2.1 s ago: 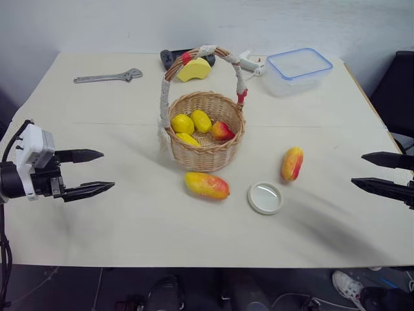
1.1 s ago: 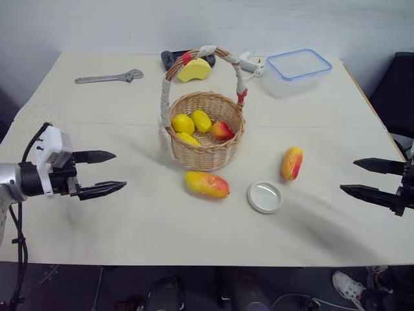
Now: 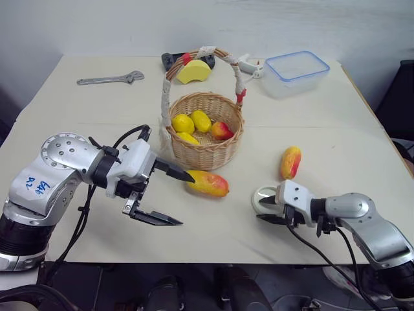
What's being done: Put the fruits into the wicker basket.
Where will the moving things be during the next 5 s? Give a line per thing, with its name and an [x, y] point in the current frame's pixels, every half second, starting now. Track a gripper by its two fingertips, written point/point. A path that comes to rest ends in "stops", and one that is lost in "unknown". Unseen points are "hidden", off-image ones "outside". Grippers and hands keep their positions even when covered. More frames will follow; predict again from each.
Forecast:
white round lid: [268, 201] [274, 205] [347, 203] [350, 205] [350, 206] [350, 206] [350, 206] [350, 206] [348, 205] [342, 201] [342, 201]
large yellow-red mango: [208, 185] [208, 185] [208, 185] [208, 185] [208, 185] [213, 172] [227, 110] [214, 124] [208, 136] [203, 135] [203, 135]
yellow-red mango: [292, 163] [292, 163] [292, 163] [292, 163] [292, 163] [292, 163] [292, 163] [292, 163] [290, 163] [285, 158] [284, 151]
left gripper: [195, 181]/[183, 224] [201, 176]/[190, 218] [206, 168]/[198, 209] [201, 161]/[198, 195] [209, 169]/[204, 198] [212, 161]/[210, 182] [221, 101]/[230, 123] [211, 102]/[221, 126] [206, 104]/[218, 136] [201, 140]/[198, 179] [206, 137]/[202, 176]
right gripper: [259, 201]/[256, 216] [273, 216]/[272, 220] [345, 208]/[342, 213] [330, 187]/[320, 211] [301, 165]/[296, 197] [292, 155]/[282, 184] [296, 146]/[283, 173] [315, 141]/[297, 163] [330, 156]/[310, 172] [324, 158]/[300, 169] [300, 151]/[278, 152]

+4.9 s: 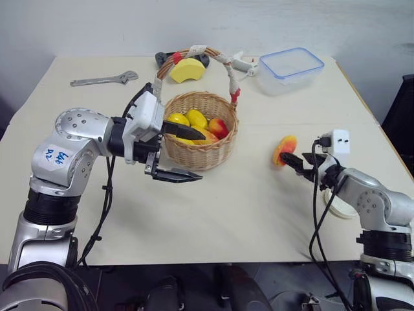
white round lid: [342, 201] [342, 201] [342, 201] [342, 201] [342, 201] [342, 201] hidden hidden [334, 195] [339, 197] [339, 196]
large yellow-red mango: [203, 135] [201, 135] [201, 135] [201, 135] [201, 135] [201, 135] [203, 134] [195, 133] [195, 130] [240, 126] [292, 139]
yellow-red mango: [285, 151] [283, 149] [281, 149] [284, 149] [271, 132] [220, 114] [183, 128] [177, 129] [178, 125] [228, 120] [282, 132]
wicker basket: [197, 117] [197, 117] [197, 117] [197, 117] [197, 117] [197, 117] [197, 117] [187, 115] [188, 110] [244, 107] [300, 121]
round yellow lemon: [179, 123] [175, 122] [175, 122] [175, 122] [175, 122] [175, 122] [175, 120] [166, 121] [166, 118] [219, 110] [274, 119]
oval yellow lemon: [197, 120] [194, 119] [194, 119] [194, 119] [194, 119] [194, 119] [196, 117] [186, 117] [186, 116] [240, 113] [294, 126]
red peach: [219, 128] [216, 128] [216, 128] [216, 128] [216, 128] [216, 128] [216, 128] [208, 125] [208, 123] [260, 124] [312, 140]
left gripper: [206, 138]/[202, 178] [204, 132]/[202, 171] [202, 130]/[202, 169] [201, 130]/[201, 168] [193, 121]/[196, 159] [172, 102]/[180, 139] [173, 104]/[182, 141] [168, 97]/[180, 133] [168, 94]/[180, 132] [182, 96]/[193, 133] [200, 100]/[209, 137]
right gripper: [301, 154]/[279, 155] [292, 141]/[274, 141] [287, 143]/[281, 146] [292, 148]/[271, 151] [278, 131]/[259, 138] [226, 113]/[212, 126] [210, 94]/[192, 110] [242, 86]/[221, 97] [229, 84]/[216, 89] [289, 87]/[281, 89] [347, 107]/[339, 110]

